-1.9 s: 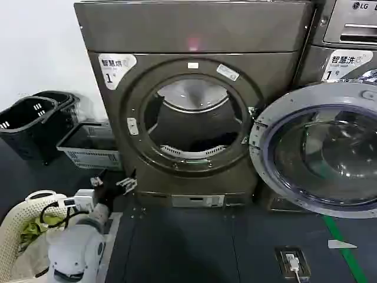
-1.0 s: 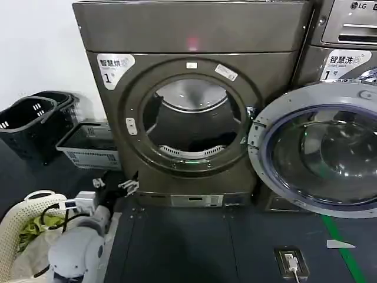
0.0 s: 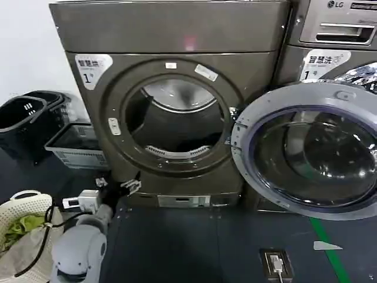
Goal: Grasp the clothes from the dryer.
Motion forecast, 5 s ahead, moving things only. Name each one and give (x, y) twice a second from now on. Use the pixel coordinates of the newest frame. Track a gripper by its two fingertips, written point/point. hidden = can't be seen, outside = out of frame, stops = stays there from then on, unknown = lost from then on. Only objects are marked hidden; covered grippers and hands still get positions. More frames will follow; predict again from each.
black garment: (196, 147) (185, 147) (179, 147) (176, 149) (176, 152) (177, 156) (175, 160) (177, 167) (175, 174) (173, 181) (172, 188)
left gripper: (111, 170)/(140, 171) (111, 170)/(140, 171) (112, 171)/(141, 172) (113, 171)/(142, 172) (114, 171)/(142, 173) (114, 172)/(143, 173) (115, 172)/(144, 174) (114, 172)/(143, 174) (116, 172)/(144, 175) (118, 173)/(146, 176) (119, 174)/(147, 177)

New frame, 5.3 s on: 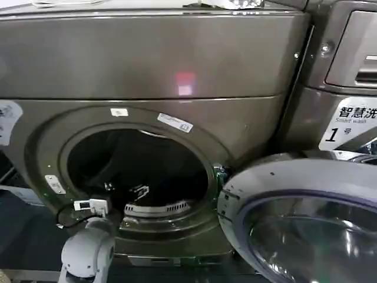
black garment: (171, 193) (172, 199) (172, 199) (172, 199) (172, 199) (172, 199) (173, 200) (175, 199) (178, 198) (172, 193) (167, 190)
left gripper: (120, 174)/(148, 177) (124, 172)/(151, 176) (134, 166)/(158, 177) (147, 166)/(162, 184) (158, 172)/(160, 192) (163, 175)/(161, 194) (167, 178)/(167, 197) (168, 182)/(170, 197) (166, 187)/(168, 192) (159, 175)/(161, 178) (153, 166)/(156, 167)

